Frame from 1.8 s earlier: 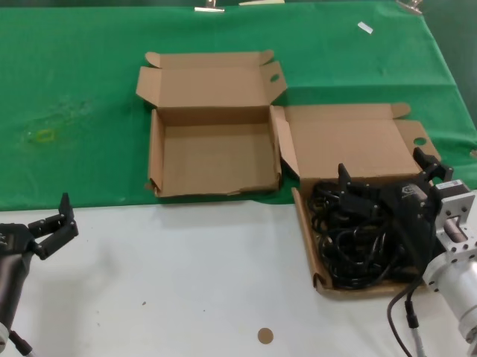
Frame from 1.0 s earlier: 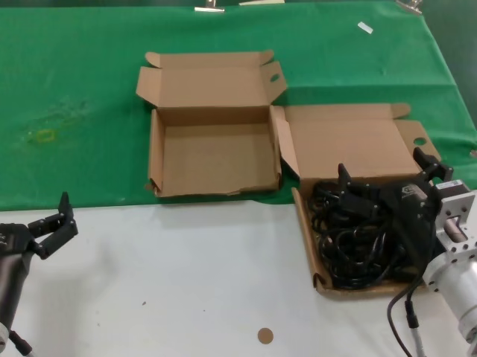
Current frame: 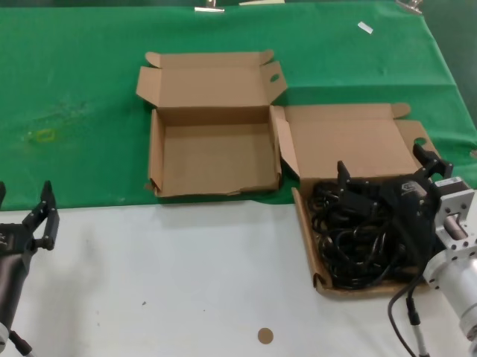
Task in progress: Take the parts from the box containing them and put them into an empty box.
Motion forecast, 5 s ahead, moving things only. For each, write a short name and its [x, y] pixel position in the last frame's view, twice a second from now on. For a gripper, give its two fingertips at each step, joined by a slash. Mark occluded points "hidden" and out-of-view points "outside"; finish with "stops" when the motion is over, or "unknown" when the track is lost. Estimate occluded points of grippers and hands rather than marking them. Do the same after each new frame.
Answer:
black bundled power cord: [365, 245] [365, 245] [365, 245] [365, 245] [365, 245] [365, 245] [365, 245] [365, 245] [366, 245] [367, 245] [364, 232]
robot's left gripper: [3, 190]/[51, 187] [18, 186]/[39, 185] [25, 185]/[32, 184] stops
robot's right gripper: [344, 167]/[416, 150] [344, 166]/[416, 137] [337, 179]/[397, 127] [340, 210]/[377, 139] [359, 233]/[371, 156] [374, 248]/[367, 173] [390, 260]/[373, 188] [394, 258]/[379, 198] [390, 248]/[381, 215] [387, 241]/[383, 226] [385, 230]/[383, 223]

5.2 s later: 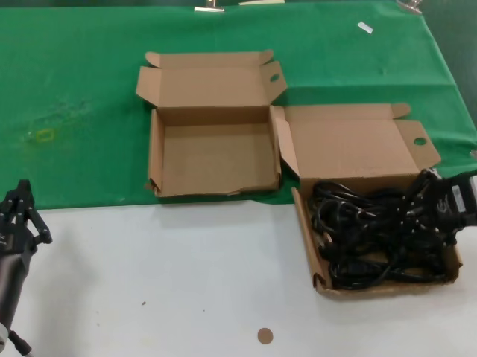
black bundled power cord: [363, 226] [348, 179] [282, 148] [220, 132] [208, 134] [208, 164] stops
robot's left gripper: [26, 185]/[31, 184] [26, 185]/[31, 184] [26, 185]/[31, 184] [26, 185]/[31, 184] [26, 185]/[31, 184] [26, 185]/[31, 184] [24, 185]/[33, 184] [16, 186]/[40, 185] outside/[57, 188] outside/[64, 192] outside/[67, 194]
robot's right gripper: [384, 223]/[383, 217] [364, 181]/[362, 175] [296, 151]/[295, 145] [232, 136]/[231, 130] [225, 132]/[224, 125] [228, 136]/[226, 118] [222, 148]/[221, 104] [209, 157]/[224, 93] [216, 156]/[255, 91] [248, 153]/[304, 103] [300, 159]/[367, 129]

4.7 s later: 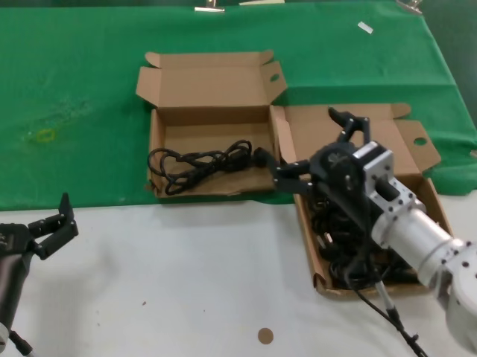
robot's right gripper: [270, 154]/[332, 113] [326, 165]/[396, 144] [333, 167]/[404, 148] stops

